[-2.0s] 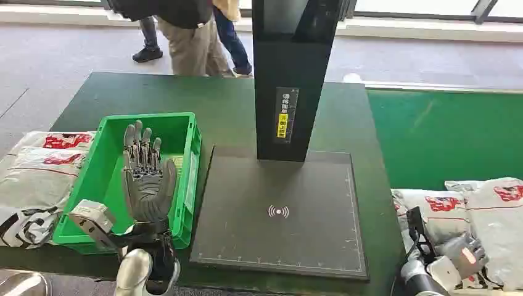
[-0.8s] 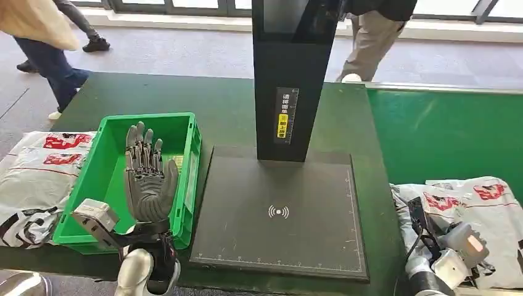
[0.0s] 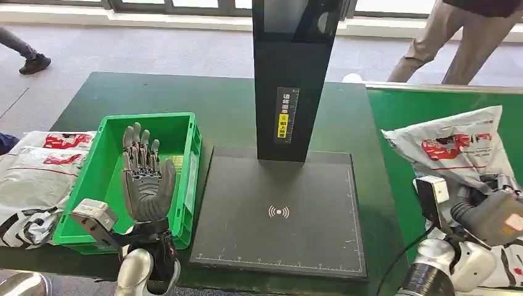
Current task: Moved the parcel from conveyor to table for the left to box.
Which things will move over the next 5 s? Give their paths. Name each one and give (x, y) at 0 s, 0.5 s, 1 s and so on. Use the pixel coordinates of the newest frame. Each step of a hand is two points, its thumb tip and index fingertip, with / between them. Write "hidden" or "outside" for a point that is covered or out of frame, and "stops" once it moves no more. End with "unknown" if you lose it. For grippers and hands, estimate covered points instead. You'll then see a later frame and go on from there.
white plastic parcel with red logo: (456, 170) (392, 149) (308, 175) (291, 190) (285, 205) (286, 204) (281, 199) (284, 201) stops
white plastic parcel with red logo: (479, 230) (474, 230) (458, 229) (450, 229) (444, 229) (441, 228) stops
left robot hand: (169, 161)/(155, 141) (170, 161)/(156, 141) (172, 162)/(159, 141) (173, 162)/(160, 141) (174, 162)/(161, 141) (171, 162)/(158, 141) (167, 161)/(153, 140) (166, 161)/(152, 140) (193, 168)/(174, 146) (235, 198)/(219, 162) (262, 216)/(253, 176)
right robot hand: (456, 200)/(488, 182) (411, 175)/(437, 159) (343, 193)/(356, 173) (327, 197)/(334, 176) (318, 196)/(318, 172) (317, 191)/(318, 165) (316, 183)/(325, 160) (321, 182)/(334, 156) (343, 182)/(363, 155) (363, 177)/(402, 154) (362, 172)/(409, 150)

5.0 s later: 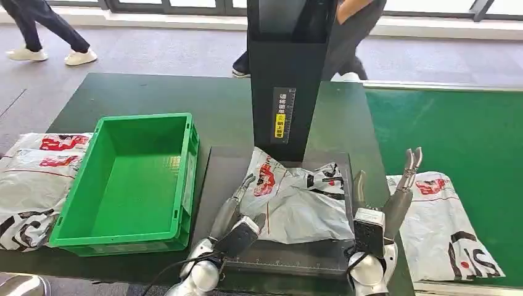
white plastic parcel with red logo: (288, 201) (297, 204) (307, 209) (307, 209) (279, 161) (216, 117) (178, 110) (159, 123) (159, 133) (163, 140) (162, 144)
left robot hand: (262, 216)/(253, 176) (270, 221)/(267, 182) (278, 221)/(274, 197) (277, 221)/(273, 201) (247, 186)/(235, 165) (190, 156)/(165, 140) (156, 153)/(127, 140) (139, 162)/(112, 150) (137, 166)/(115, 155) (137, 167)/(118, 157) (136, 168)/(118, 161)

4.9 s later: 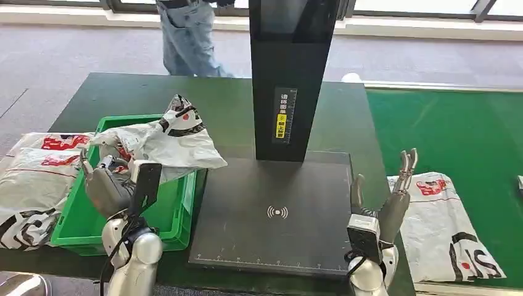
white plastic parcel with red logo: (163, 143) (159, 148) (145, 159) (110, 152) (99, 153) (130, 176) (139, 183) stops
white plastic parcel with red logo: (521, 185) (519, 191) (517, 196) (515, 203) (513, 210) (510, 216) (507, 218) (502, 218) (497, 220) stops
left robot hand: (137, 168)/(119, 160) (133, 170)/(112, 166) (115, 177)/(81, 164) (80, 184)/(50, 163) (58, 186)/(23, 163) (71, 168)/(11, 156) (77, 164)/(19, 148) (120, 158)/(71, 143) (144, 157)/(98, 141) stops
right robot hand: (360, 176)/(404, 152) (358, 176)/(401, 152) (354, 176)/(395, 151) (352, 176)/(392, 151) (350, 176)/(388, 151) (348, 176)/(386, 151) (349, 176)/(386, 151) (375, 170)/(399, 139) (410, 177)/(434, 147) (416, 180)/(442, 151) (415, 180)/(442, 151)

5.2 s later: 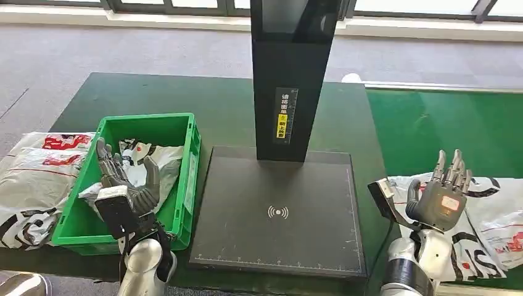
white plastic parcel with red logo: (440, 228) (440, 228) (440, 228) (439, 227) (438, 227) (437, 227) (434, 226) (431, 225) (430, 219) (435, 188) (441, 159)
white plastic parcel with red logo: (493, 222) (493, 222) (492, 222) (489, 221) (486, 220) (483, 219) (481, 219) (478, 218) (474, 218) stops
right robot hand: (415, 181)/(442, 151) (415, 181)/(442, 152) (414, 228)/(454, 221) (411, 226)/(448, 218) (410, 226)/(447, 218) (410, 226)/(445, 219) (411, 226)/(440, 220) (411, 226)/(437, 220) (411, 220)/(434, 211) (415, 200)/(437, 182) (446, 190)/(474, 172)

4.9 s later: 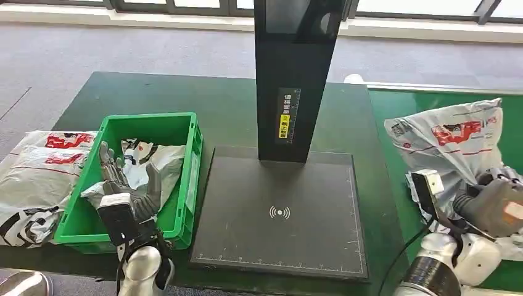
white plastic parcel with red logo: (456, 162) (381, 146) (358, 164) (332, 172) (307, 186) (293, 198) (276, 212) (263, 224) (260, 228) stops
white plastic parcel with red logo: (474, 218) (467, 217) (451, 216) (445, 216) (442, 218) (441, 220) stops
left robot hand: (150, 166)/(104, 143) (149, 168)/(103, 146) (150, 169)/(105, 147) (157, 170)/(114, 145) (163, 171)/(122, 145) (164, 171)/(124, 145) (165, 171)/(124, 145) (165, 171)/(124, 145) (162, 171)/(121, 145) (162, 171)/(120, 145) (183, 179)/(148, 149)
right robot hand: (458, 195)/(486, 175) (397, 173)/(424, 160) (348, 187)/(364, 171) (316, 194)/(332, 177) (287, 200)/(305, 187) (276, 209)/(292, 191) (270, 214)/(282, 194) (266, 216)/(276, 191) (274, 206)/(282, 167) (282, 198)/(287, 158) (306, 190)/(320, 153)

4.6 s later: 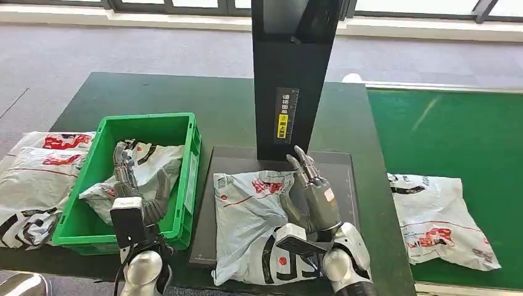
white plastic parcel with red logo: (260, 229) (260, 229) (260, 229) (260, 229) (261, 229) (265, 230) (269, 228) (270, 231) (262, 225) (227, 175) (180, 152)
left robot hand: (162, 171)/(120, 145) (188, 181)/(156, 150) (215, 192)/(191, 155) (241, 202)/(226, 160) (244, 206)/(232, 166) (257, 224)/(252, 185) (262, 221)/(260, 187) (262, 221)/(261, 195) (250, 214)/(244, 193) (202, 184)/(186, 161) (153, 168)/(127, 145)
right robot hand: (284, 196)/(288, 157) (312, 189)/(328, 152) (341, 182)/(367, 146) (369, 174)/(406, 141) (370, 174)/(406, 140) (371, 174)/(407, 140) (372, 174)/(408, 141) (372, 174)/(408, 142) (372, 176)/(409, 143) (375, 178)/(412, 145) (376, 171)/(413, 140)

